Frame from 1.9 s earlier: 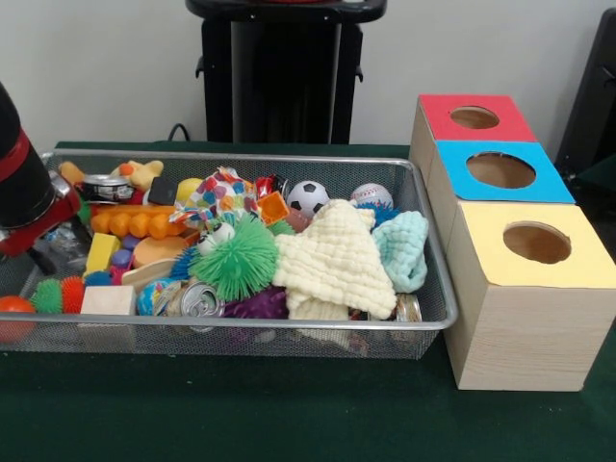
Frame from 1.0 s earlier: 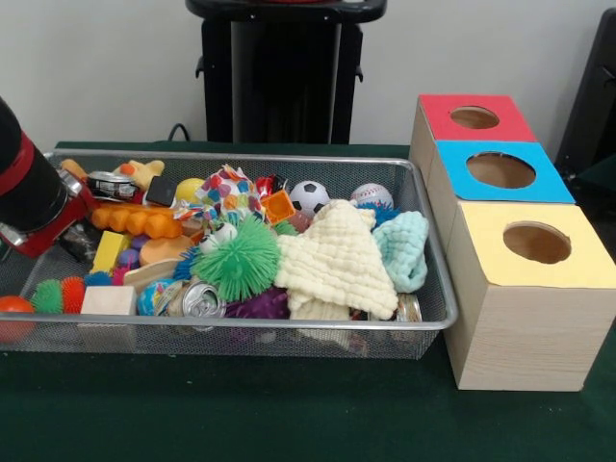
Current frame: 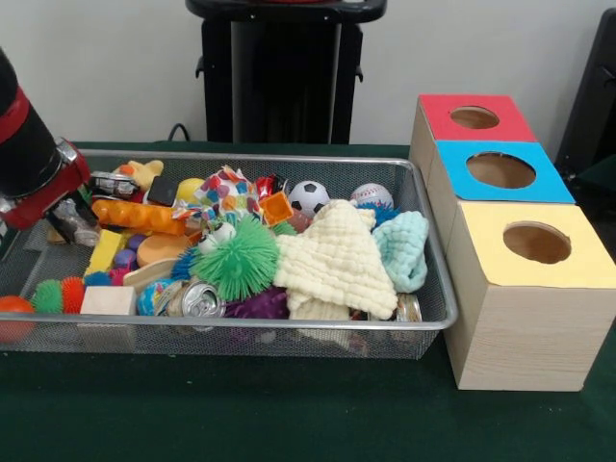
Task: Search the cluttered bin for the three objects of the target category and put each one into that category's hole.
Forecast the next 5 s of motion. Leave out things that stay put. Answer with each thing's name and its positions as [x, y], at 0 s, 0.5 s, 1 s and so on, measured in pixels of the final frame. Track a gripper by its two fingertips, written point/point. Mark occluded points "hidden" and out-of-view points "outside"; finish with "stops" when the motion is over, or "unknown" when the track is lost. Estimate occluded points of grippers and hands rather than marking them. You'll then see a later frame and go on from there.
crushed clear plastic bottle: [73, 220] [77, 239] [116, 236] [225, 181] [334, 129] [423, 101] [456, 125] [497, 150] [541, 150] [556, 153] [527, 160]
gripper: [85, 233]/[78, 240] [83, 252]/[75, 259] [125, 251]/[116, 258] [227, 201]/[219, 208] [352, 123]/[345, 132] [444, 105]/[437, 114] [475, 138]/[469, 147] [513, 155]/[508, 163] [585, 142]/[581, 151] [588, 149]/[586, 157] [550, 156]/[547, 164]

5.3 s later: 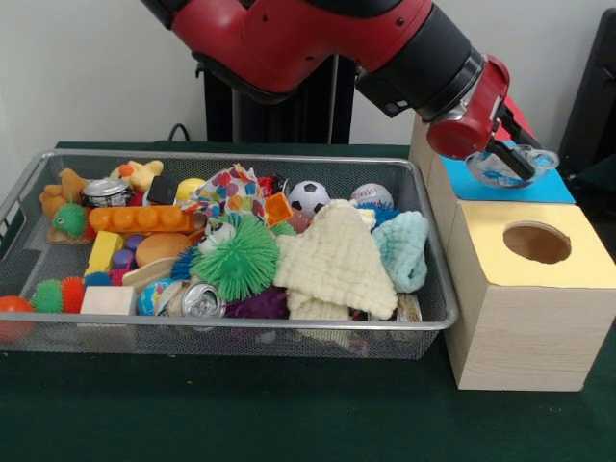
crushed clear plastic bottle: [510, 165] [521, 163] [523, 163] [511, 163] [504, 161] [502, 160] hidden hidden hidden hidden hidden
gripper: [538, 161]/[535, 168] [546, 159]/[544, 167] [549, 159]/[547, 167] [533, 160]/[532, 168] [526, 157]/[525, 164] [527, 150]/[525, 160] [526, 142]/[524, 167] [515, 148]/[513, 173] [492, 159]/[492, 182] [482, 152]/[482, 173] [449, 158]/[444, 180]

